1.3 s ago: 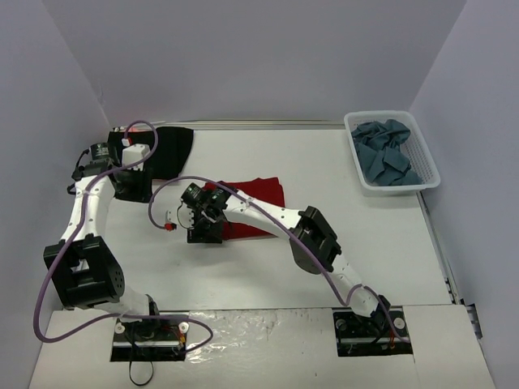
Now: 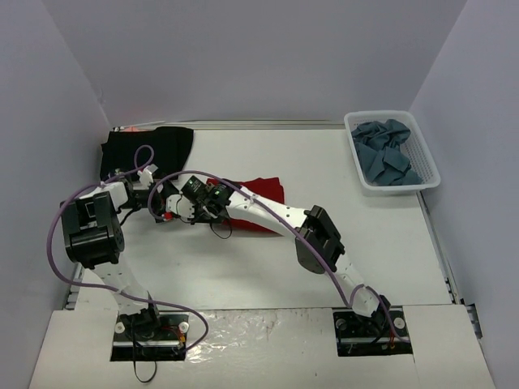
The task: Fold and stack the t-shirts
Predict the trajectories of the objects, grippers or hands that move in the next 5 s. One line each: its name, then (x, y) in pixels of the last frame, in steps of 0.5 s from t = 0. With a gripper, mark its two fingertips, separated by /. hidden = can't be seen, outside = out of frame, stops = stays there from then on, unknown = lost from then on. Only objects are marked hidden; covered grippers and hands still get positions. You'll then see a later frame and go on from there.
folded red t-shirt: (244, 204) (245, 204) (246, 205) (246, 205) (243, 203) (230, 188) (210, 164) (190, 156) (185, 153) (186, 147) (181, 138)
left gripper: (180, 194)/(169, 219) (189, 190)/(179, 212) (199, 185)/(191, 203) (208, 180)/(202, 195) (212, 185)/(208, 193) (211, 179)/(207, 182) (198, 151)/(193, 153) (184, 139)/(179, 141) (180, 135)/(175, 137) (182, 131)/(177, 133) (176, 123)/(171, 126)
right gripper: (195, 222)/(216, 223) (194, 220)/(216, 221) (193, 220)/(216, 221) (193, 220)/(217, 220) (232, 222)/(261, 229) (300, 220)/(328, 236) (288, 233)/(307, 252) (287, 237)/(307, 257) (287, 240)/(309, 260) stops

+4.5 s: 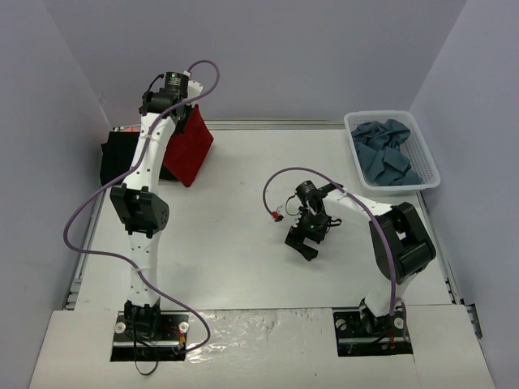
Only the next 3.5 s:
folded red t-shirt: (187, 148) (181, 138) (177, 139) (169, 141) (164, 144) (156, 148) (149, 148) (149, 148)
left gripper: (182, 131)/(178, 134) (176, 123)/(171, 126) (171, 125)/(167, 128) (161, 130)/(157, 132) (156, 134)/(151, 137) (151, 137)/(141, 138) (136, 129)/(106, 128) (138, 160)/(114, 160)
right gripper: (286, 241)/(310, 260) (286, 241)/(311, 259) (286, 241)/(311, 259) (287, 241)/(312, 258) (288, 239)/(313, 256) (291, 235)/(317, 253) (293, 228)/(318, 248) (292, 210)/(316, 233)

